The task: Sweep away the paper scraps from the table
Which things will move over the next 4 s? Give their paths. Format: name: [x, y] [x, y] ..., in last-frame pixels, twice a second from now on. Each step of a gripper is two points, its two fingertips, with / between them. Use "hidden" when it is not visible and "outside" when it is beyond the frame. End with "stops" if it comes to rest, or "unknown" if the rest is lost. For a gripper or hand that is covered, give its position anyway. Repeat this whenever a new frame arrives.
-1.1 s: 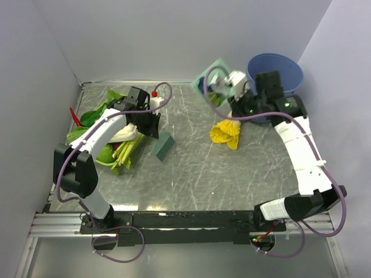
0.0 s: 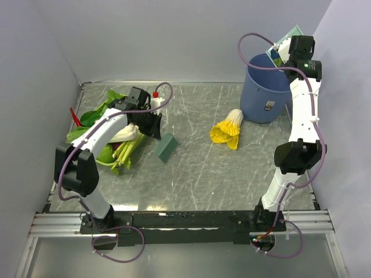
mint green dustpan: [287, 48] [296, 45] [304, 42] [304, 45] [300, 45] [271, 52] [223, 105] [220, 145] [218, 169]
green hand brush: [166, 146] [166, 146] [166, 146] [167, 146] [167, 146] [167, 142] [164, 132] hidden hidden
green paper scrap: [279, 61] [283, 61] hidden [276, 81] hidden hidden hidden hidden hidden
robot's left gripper: [160, 138]/[160, 138] [160, 138]/[161, 138] [161, 138]/[161, 138] [161, 138]/[162, 138] [161, 138]/[162, 138] [161, 135]/[162, 135] [159, 124]/[159, 124] [169, 110]/[170, 110] [172, 122]/[172, 125]
robot's right gripper: [305, 79]/[311, 75] [320, 70]/[325, 64] [327, 63]/[331, 57] [327, 64]/[330, 58] [325, 66]/[329, 60] [292, 68]/[297, 63] [248, 135]/[250, 129] [250, 179]/[251, 174] [245, 183]/[247, 178]

